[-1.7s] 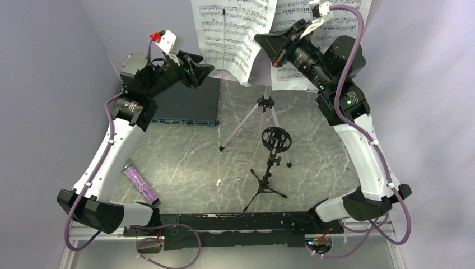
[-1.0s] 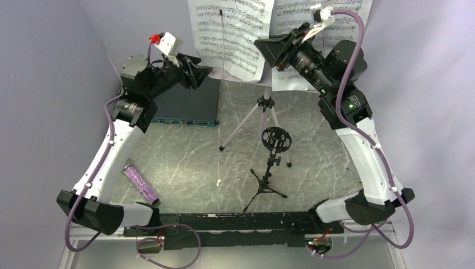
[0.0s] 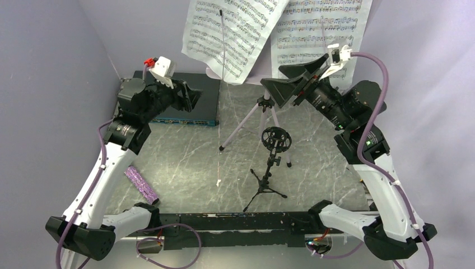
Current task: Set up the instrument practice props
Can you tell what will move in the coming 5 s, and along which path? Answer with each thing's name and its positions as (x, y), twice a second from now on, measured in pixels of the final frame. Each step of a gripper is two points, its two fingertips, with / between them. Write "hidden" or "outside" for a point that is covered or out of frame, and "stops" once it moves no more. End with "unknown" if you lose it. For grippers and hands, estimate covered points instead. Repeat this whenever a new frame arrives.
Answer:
robot's left gripper: (186, 83)/(202, 90) (180, 63)/(198, 72) (180, 44)/(201, 55) (195, 54)/(210, 67) (203, 64)/(214, 77) (207, 70)/(213, 78) (212, 72)/(212, 73) (215, 74)/(215, 74) (213, 78)/(216, 82) (200, 88)/(212, 99) (185, 121)/(201, 126)
robot's right gripper: (263, 78)/(280, 66) (260, 88)/(276, 75) (260, 89)/(277, 75) (260, 89)/(276, 76) (258, 89)/(273, 76) (252, 86)/(266, 77) (256, 84)/(270, 76) (257, 85)/(271, 75) (257, 85)/(271, 75) (260, 90)/(275, 78) (258, 126)/(270, 108)

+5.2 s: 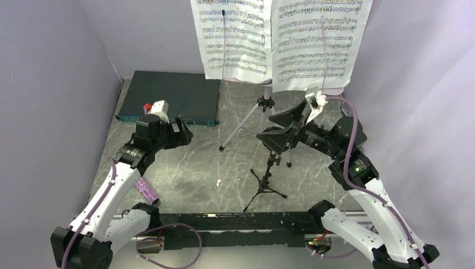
purple glitter microphone: (139, 182) (139, 182) (139, 182) (143, 179) (150, 167) (154, 159) (168, 135) (184, 113) (207, 117) (237, 116) (240, 104)
black tripod microphone stand: (270, 163) (270, 163) (270, 163) (270, 163) (270, 163) (270, 163) (270, 163) (270, 163) (264, 161) (264, 161) (257, 161)
robot's left gripper: (173, 137)/(191, 134) (144, 161)/(161, 147) (125, 184)/(134, 166) (137, 183)/(144, 167) (144, 168)/(147, 161) (146, 156)/(150, 148) (160, 113)/(165, 112) (188, 109)/(192, 118) (210, 112)/(212, 122) (244, 110)/(246, 121) (246, 98)/(249, 109)
robot's right gripper: (257, 134)/(269, 117) (259, 135)/(270, 119) (257, 136)/(268, 120) (263, 135)/(277, 122) (279, 141)/(298, 130) (279, 145)/(297, 135) (277, 145)/(296, 135) (271, 148)/(290, 142) (262, 148)/(277, 140) (262, 149)/(277, 141) (260, 155)/(271, 144)

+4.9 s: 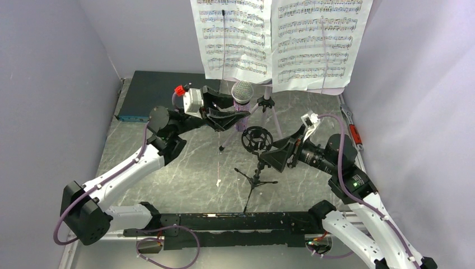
purple glitter microphone: (242, 106) (229, 93) (225, 91) (226, 92) (223, 93) (219, 88) (219, 82) (230, 87) (234, 91) (233, 94) (237, 96)
black tripod microphone stand: (257, 161) (259, 160) (247, 159) stops
robot's left gripper: (247, 100)/(249, 110) (231, 86)/(237, 96) (228, 85)/(234, 95) (228, 87)/(235, 96) (224, 86)/(231, 95) (218, 80)/(226, 86) (221, 73)/(228, 77) (231, 79)/(238, 82) (235, 86)/(241, 89) (234, 87)/(241, 91) (239, 90)/(246, 95)
robot's right gripper: (260, 154)/(272, 143) (255, 149)/(268, 139) (253, 150)/(264, 137) (253, 144)/(267, 133) (253, 138)/(266, 127) (259, 134)/(273, 123) stops

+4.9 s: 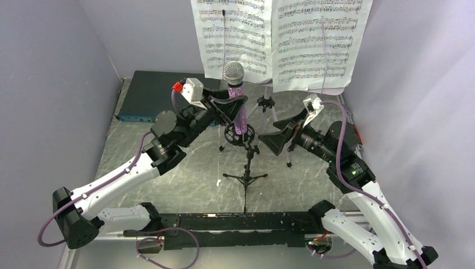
purple glitter microphone: (237, 97) (236, 96) (236, 97) (237, 106) (239, 115) (238, 120) stops
robot's left gripper: (239, 90)/(246, 95) (237, 88)/(245, 94) (237, 89)/(245, 95) (242, 97)/(249, 103) (240, 109)/(247, 115) (240, 115)/(246, 120) (238, 116)/(250, 125) (232, 113)/(248, 125) (203, 118)/(222, 131) (186, 133)/(207, 142) (163, 133)/(183, 132)
robot's right gripper: (259, 135)/(273, 123) (259, 135)/(273, 124) (259, 135)/(273, 124) (259, 135)/(273, 124) (258, 136)/(273, 124) (258, 136)/(273, 124) (258, 136)/(272, 125) (258, 137)/(273, 126) (258, 143)/(274, 134) (266, 139)/(285, 133) (288, 127)/(308, 129)

